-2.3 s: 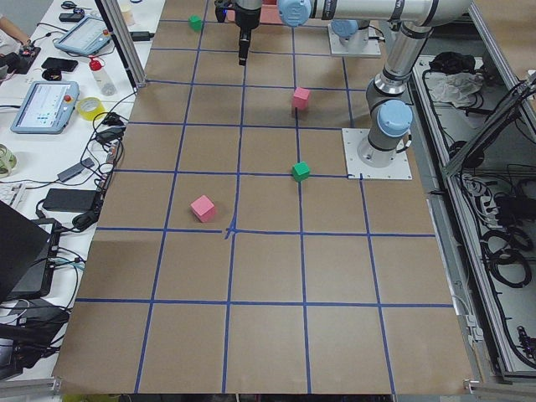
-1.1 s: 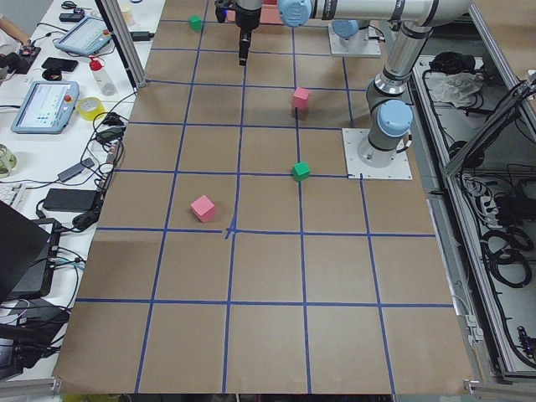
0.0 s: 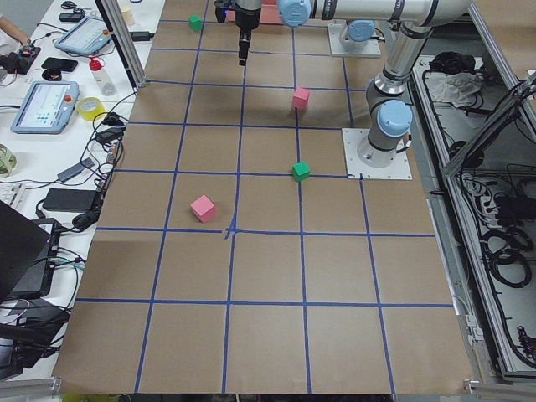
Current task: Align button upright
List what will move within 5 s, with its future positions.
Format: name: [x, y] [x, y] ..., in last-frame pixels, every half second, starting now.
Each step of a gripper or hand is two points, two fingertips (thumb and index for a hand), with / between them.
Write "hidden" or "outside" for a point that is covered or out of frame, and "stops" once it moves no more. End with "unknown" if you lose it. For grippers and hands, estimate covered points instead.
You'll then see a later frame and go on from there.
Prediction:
right gripper: [242, 65]/[243, 63] [242, 65]/[243, 63] [242, 65]/[243, 63] [242, 65]/[243, 63] [242, 67]/[243, 64] [241, 71]/[242, 68] [240, 75]/[241, 71] [242, 83]/[243, 78] [244, 91]/[245, 85] [239, 94]/[240, 87] [234, 96]/[235, 90]
left gripper: outside outside [229, 84]/[229, 80] [229, 86]/[229, 82] [232, 82]/[232, 77] [235, 65]/[235, 60] [238, 48]/[238, 43] outside outside outside outside

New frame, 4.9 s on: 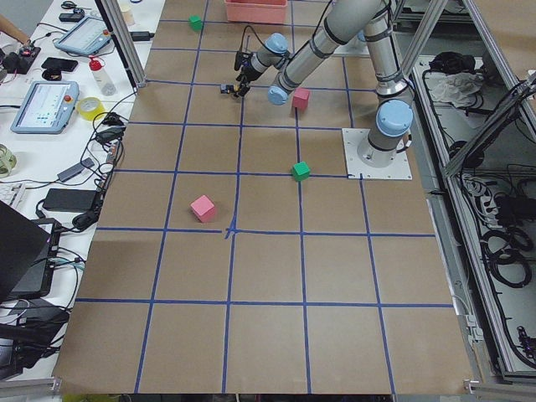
yellow-capped push button: [229, 89] [229, 89] [229, 89] [231, 87] [235, 83] [239, 80] hidden hidden hidden [240, 79] [240, 79]
right gripper: [234, 96]/[235, 90] [233, 95]/[234, 89] [232, 93]/[233, 88] [233, 90]/[234, 86] [236, 85]/[237, 82] [238, 81]/[240, 78] [238, 80]/[241, 77] [238, 80]/[241, 77] [238, 79]/[241, 76] [237, 79]/[242, 74] [245, 67]/[249, 61]
person's hand: [28, 42]/[29, 45] [28, 42]/[29, 45] [28, 42]/[29, 45] outside outside outside outside outside [23, 31]/[27, 34] stops

